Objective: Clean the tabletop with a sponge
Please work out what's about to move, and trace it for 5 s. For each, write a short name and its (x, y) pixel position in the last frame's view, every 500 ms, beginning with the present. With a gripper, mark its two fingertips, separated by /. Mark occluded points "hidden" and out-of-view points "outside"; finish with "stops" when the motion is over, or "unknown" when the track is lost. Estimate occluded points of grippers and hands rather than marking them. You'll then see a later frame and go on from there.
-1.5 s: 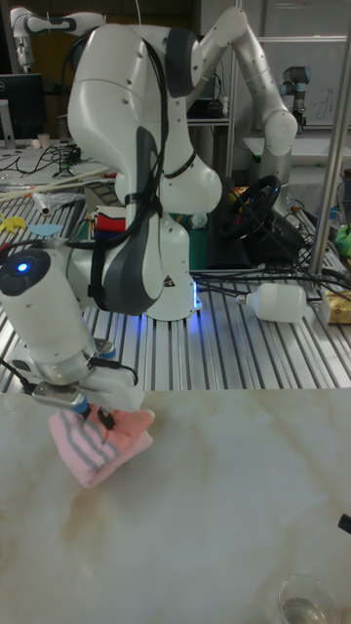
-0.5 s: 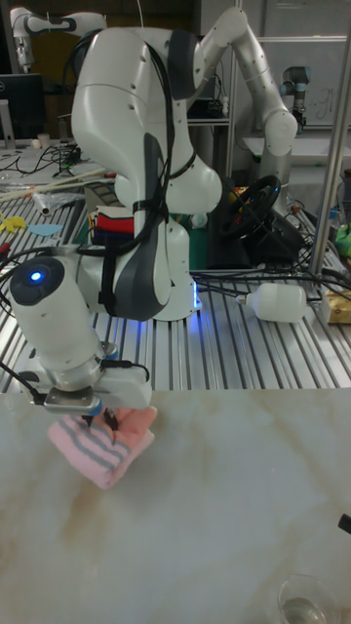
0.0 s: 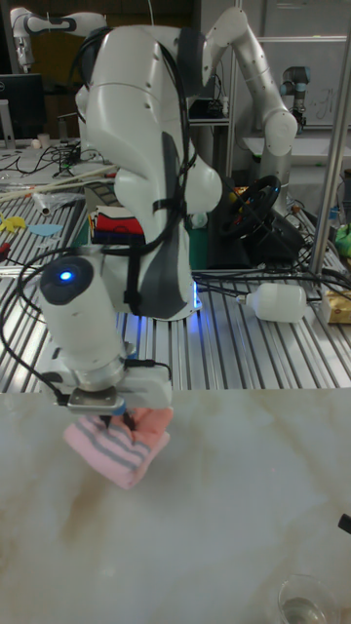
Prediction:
pink striped folded towel: (119, 441) (140, 441) (162, 441) (177, 441) (189, 440) (195, 438) (194, 436) stops
robot gripper: (108, 428)/(133, 429) (130, 429)/(154, 430) (152, 430)/(175, 430) (168, 431)/(191, 430) (180, 430)/(203, 429) (187, 429)/(210, 428) (186, 426)/(209, 426) (185, 424)/(208, 425) stops

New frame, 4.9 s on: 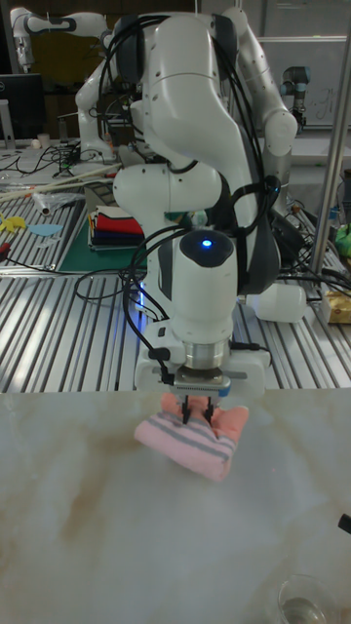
pink striped folded towel: (192, 434) (194, 441) (195, 449) (196, 455) stops
robot gripper: (185, 423)/(208, 425) (179, 424)/(214, 427) (174, 424)/(220, 428) (169, 425)/(224, 429) (169, 411)/(223, 415) (168, 397)/(222, 400) (167, 388)/(221, 391) (169, 388)/(219, 390) (179, 388)/(209, 390) (189, 389)/(199, 389) (189, 385)/(196, 385)

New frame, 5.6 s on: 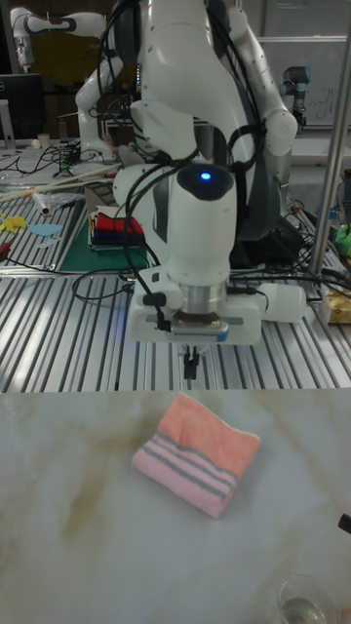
robot gripper: (187, 378)/(193, 379) (185, 368)/(191, 369) (182, 356)/(189, 357) (180, 348)/(187, 349) (179, 344)/(187, 345) (179, 342)/(186, 342) (179, 341)/(186, 342) (180, 337)/(187, 338) (180, 334)/(188, 334) (181, 331)/(188, 332) (181, 331)/(188, 331)

